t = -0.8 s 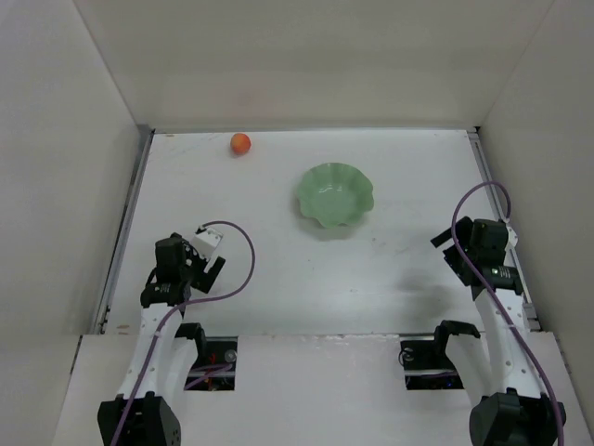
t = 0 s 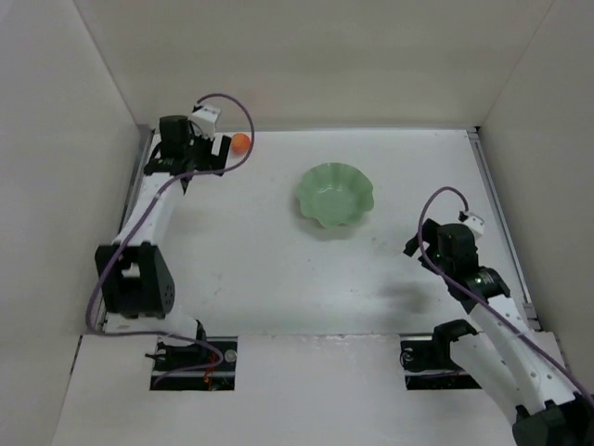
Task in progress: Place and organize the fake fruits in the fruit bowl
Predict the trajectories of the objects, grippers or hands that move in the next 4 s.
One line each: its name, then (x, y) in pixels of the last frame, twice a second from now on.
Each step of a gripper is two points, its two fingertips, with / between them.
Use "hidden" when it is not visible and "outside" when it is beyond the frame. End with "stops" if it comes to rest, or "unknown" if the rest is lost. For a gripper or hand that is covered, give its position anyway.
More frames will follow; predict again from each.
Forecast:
orange fake fruit: (240, 143) (240, 143) (240, 143) hidden hidden (327, 204) stops
robot's left gripper: (194, 152)/(225, 162) (229, 138)/(255, 143) (234, 139)/(254, 143) (244, 148)/(258, 153) (336, 157)/(348, 171) (329, 182)/(347, 205) (255, 151)/(283, 169) (148, 237)/(181, 230) (149, 240)/(181, 231)
robot's right gripper: (409, 243)/(437, 259) (449, 231)/(475, 253) (461, 229)/(488, 253) (465, 228)/(492, 253) (455, 232)/(482, 255) (451, 235)/(479, 257) stops

